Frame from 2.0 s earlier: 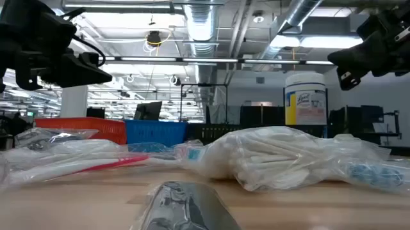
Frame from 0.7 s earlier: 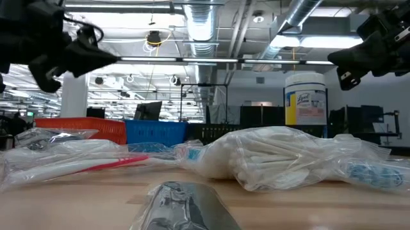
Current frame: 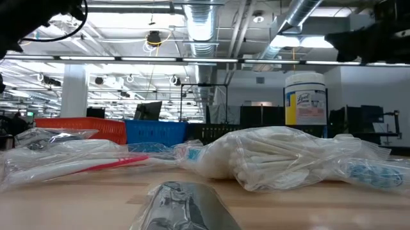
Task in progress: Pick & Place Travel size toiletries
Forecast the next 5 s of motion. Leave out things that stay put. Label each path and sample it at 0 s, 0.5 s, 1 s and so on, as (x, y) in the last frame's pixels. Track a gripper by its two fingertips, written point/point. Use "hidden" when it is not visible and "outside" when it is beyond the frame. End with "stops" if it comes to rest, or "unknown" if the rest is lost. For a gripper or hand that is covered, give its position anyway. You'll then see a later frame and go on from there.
robot's right gripper: (325, 36)/(325, 36) outside outside outside outside outside outside outside outside (409, 167)/(407, 166) outside

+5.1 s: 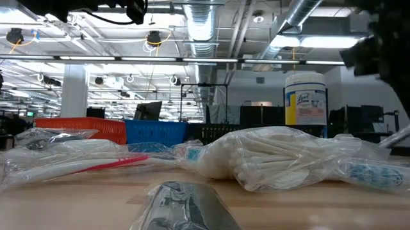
robot's right gripper: outside (369, 60)/(369, 60) outside outside/(403, 69) outside outside outside outside outside outside outside

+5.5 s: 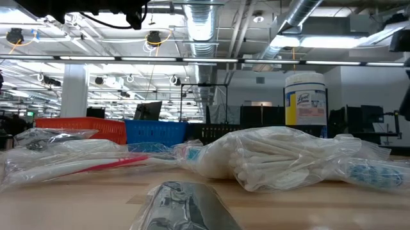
wrapped dark razor: hidden hidden hidden hidden hidden hidden hidden (378, 126) (326, 73) (275, 72) (281, 104)
robot's right gripper: outside/(406, 114) outside outside/(405, 123) outside outside outside outside (402, 137)/(401, 137) (305, 56)/(305, 56) (272, 73)/(272, 73) (279, 107)/(279, 107)

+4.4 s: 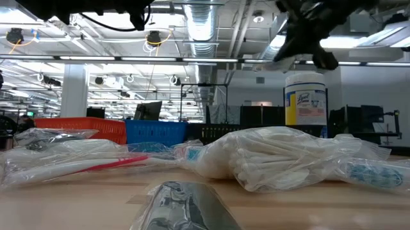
wrapped dark razor: (274, 65) (280, 98) (289, 114) (295, 116) hidden hidden hidden hidden hidden hidden hidden
robot's left gripper: outside outside outside outside outside outside (173, 7)/(173, 6) (184, 84)/(183, 75) (168, 116)/(167, 113) (158, 142)/(157, 142) (170, 134)/(168, 135)
robot's right gripper: (275, 63)/(275, 63) (272, 101)/(272, 101) (291, 112)/(291, 112) (288, 111)/(295, 115) (261, 78)/(272, 91) (273, 1)/(274, 25) (301, 25)/(299, 41) (296, 62)/(292, 72) (250, 92)/(249, 98) (230, 94)/(233, 99) (234, 90)/(236, 96)

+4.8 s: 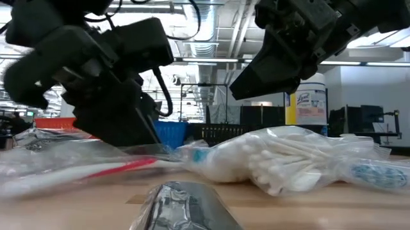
wrapped grey razor: (51, 139) (53, 139) (55, 140) (56, 140) (56, 140) (56, 140) (56, 140) (56, 140) (56, 140) (51, 141) (40, 142)
robot's left gripper: (169, 160)/(167, 161) (171, 124)/(170, 125) (167, 154)/(166, 161) (163, 172)/(162, 176) (169, 147)/(169, 147) (174, 130)/(174, 130) (151, 82)/(151, 82) (162, 119)/(161, 115) (166, 153)/(166, 154) (159, 171)/(159, 174) (152, 158)/(151, 158)
robot's right gripper: (231, 92)/(234, 97) (234, 92)/(236, 98) (229, 105)/(231, 110) (228, 103)/(230, 108) (228, 103)/(230, 108) (229, 102)/(231, 106) (230, 103)/(231, 107) (231, 106)/(232, 110) stops

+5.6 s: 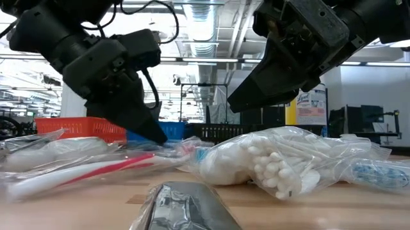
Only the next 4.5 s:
wrapped red and white toothbrush: (100, 169) (102, 169) (105, 170) (106, 170) (106, 170) (109, 170) (114, 168) (120, 162) (121, 159) (117, 160)
wrapped blue razor: (151, 149) (151, 150) (151, 152) (151, 152) (151, 152) (151, 152) (153, 151) (156, 148) (156, 146) (155, 135)
bag of cotton swabs: (279, 161) (279, 161) (279, 161) (279, 161) (279, 161) (279, 161) (281, 161) (284, 162) (285, 162) (289, 163)
wrapped grey razor: (27, 142) (27, 143) (28, 143) (28, 143) (27, 143) (25, 144) (22, 145) (19, 146) (17, 147) (15, 148)
robot's left gripper: (163, 138)/(163, 138) (164, 71)/(164, 71) (162, 67)/(162, 66) (148, 89)/(145, 86) (137, 126)/(131, 124) (149, 157)/(145, 160) (149, 173)/(145, 173) (146, 176)/(143, 174) (145, 176)/(145, 175) (134, 158)/(134, 158)
robot's right gripper: (229, 105)/(231, 111) (227, 105)/(230, 112) (227, 105)/(230, 112) (227, 103)/(229, 110) (202, 96)/(207, 106) (184, 134)/(196, 134) (188, 137)/(199, 136) (202, 151)/(209, 144) (211, 149)/(215, 141) (215, 150)/(217, 142)

